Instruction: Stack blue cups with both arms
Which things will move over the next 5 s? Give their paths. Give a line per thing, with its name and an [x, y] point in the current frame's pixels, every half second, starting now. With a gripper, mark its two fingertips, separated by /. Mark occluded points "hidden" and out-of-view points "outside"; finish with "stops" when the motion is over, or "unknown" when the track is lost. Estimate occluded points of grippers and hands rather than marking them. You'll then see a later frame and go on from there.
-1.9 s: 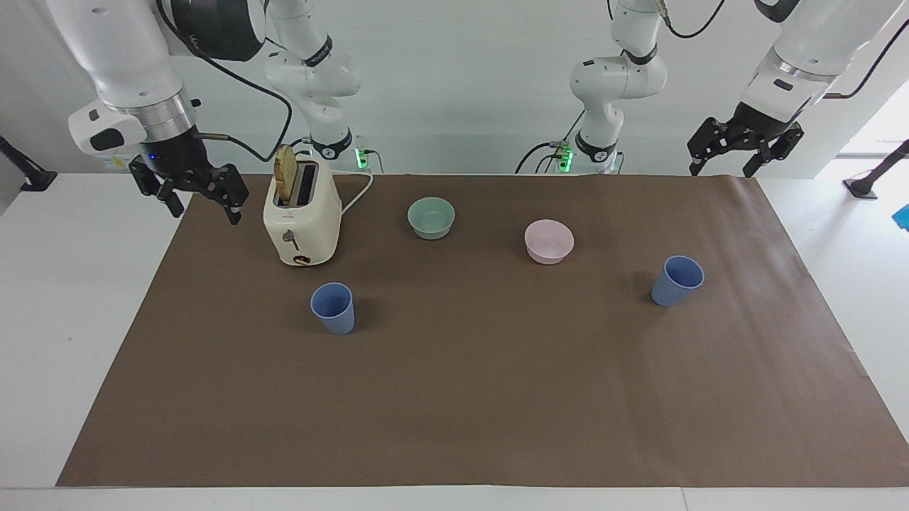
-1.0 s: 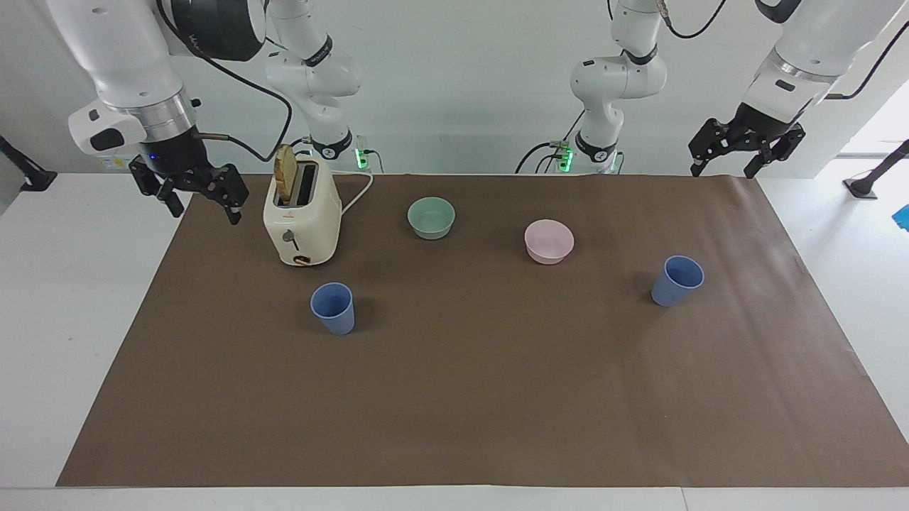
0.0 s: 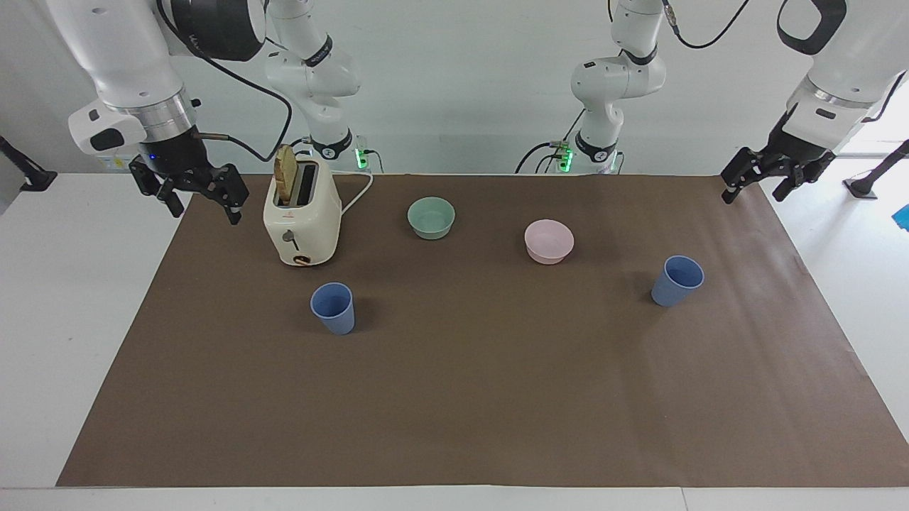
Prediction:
blue cup: [677, 281] [677, 281] [677, 281] [677, 281] [677, 281] [673, 281] [651, 279] [591, 276] [534, 286] [507, 294] [502, 299]
robot's left gripper: [730, 199]/[778, 197] [752, 226]/[796, 222] [713, 259]/[751, 255] [696, 274]/[731, 271] [685, 277]/[712, 275] [699, 281]/[701, 281] [688, 276]/[689, 276] [602, 267]/[604, 267] [532, 277]/[534, 277] [521, 293]/[522, 292] [517, 296]/[519, 296]

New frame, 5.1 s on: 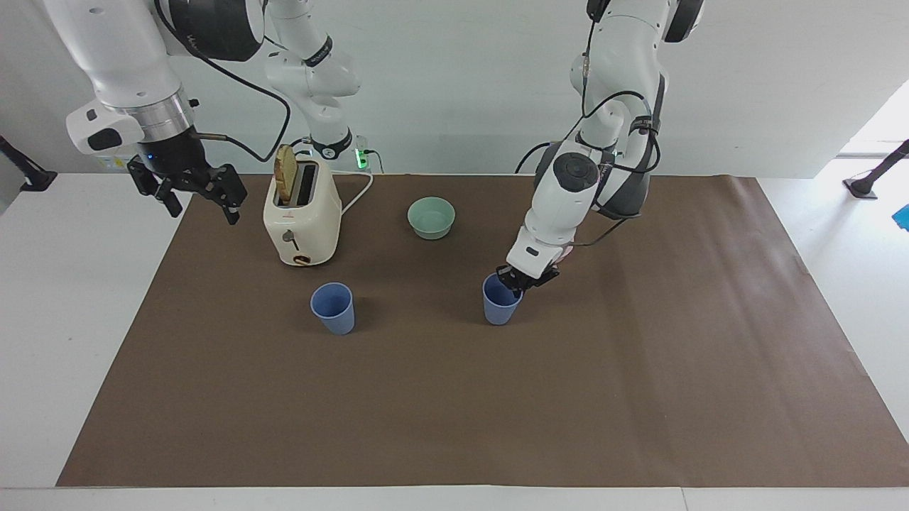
blue cup: [332, 308] [332, 308] [332, 308] [332, 308] [332, 308] [332, 308] [330, 309] [328, 303] [371, 286] [435, 268] [490, 254]
robot's left gripper: [517, 297]/[518, 297] [512, 299]/[537, 297] [569, 273]/[611, 268] [638, 248]/[684, 248] [669, 207]/[718, 208] [677, 182]/[727, 184] stops
robot's right gripper: [179, 213]/[232, 220] [182, 213]/[235, 220] [216, 242]/[264, 246] [280, 275]/[324, 277] [282, 287]/[322, 290] [284, 303]/[324, 305] [301, 310]/[316, 310] [306, 308]/[309, 308] [349, 285]/[352, 285] [418, 264]/[421, 264] [473, 249]/[476, 249]

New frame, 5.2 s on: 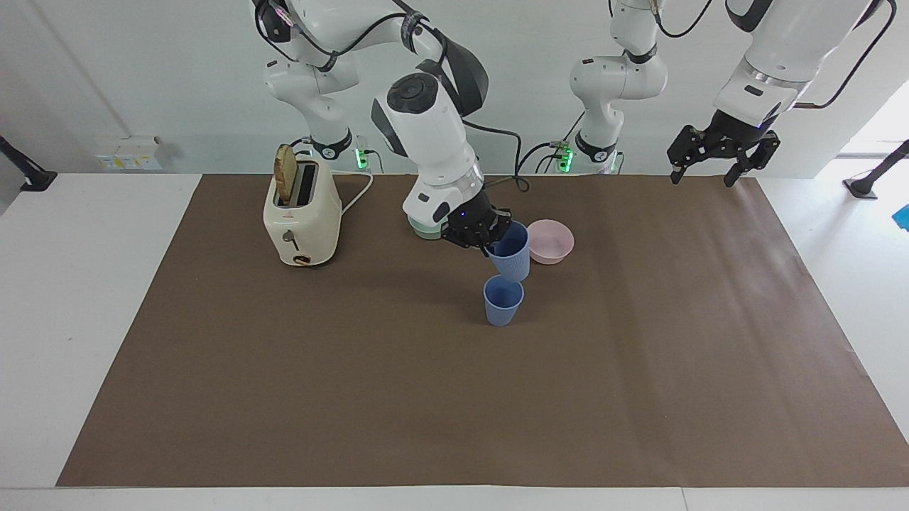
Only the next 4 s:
blue cup: [508, 250] [504, 264] [500, 271] [497, 276] [499, 294] stops
robot's right gripper: [487, 254]/[489, 253] [483, 266]/[486, 266] [479, 273]/[482, 273] [477, 276]/[479, 276] [472, 281]/[485, 280] [459, 282]/[492, 278] [422, 291]/[465, 288] [329, 281]/[375, 276] [242, 248]/[292, 248]

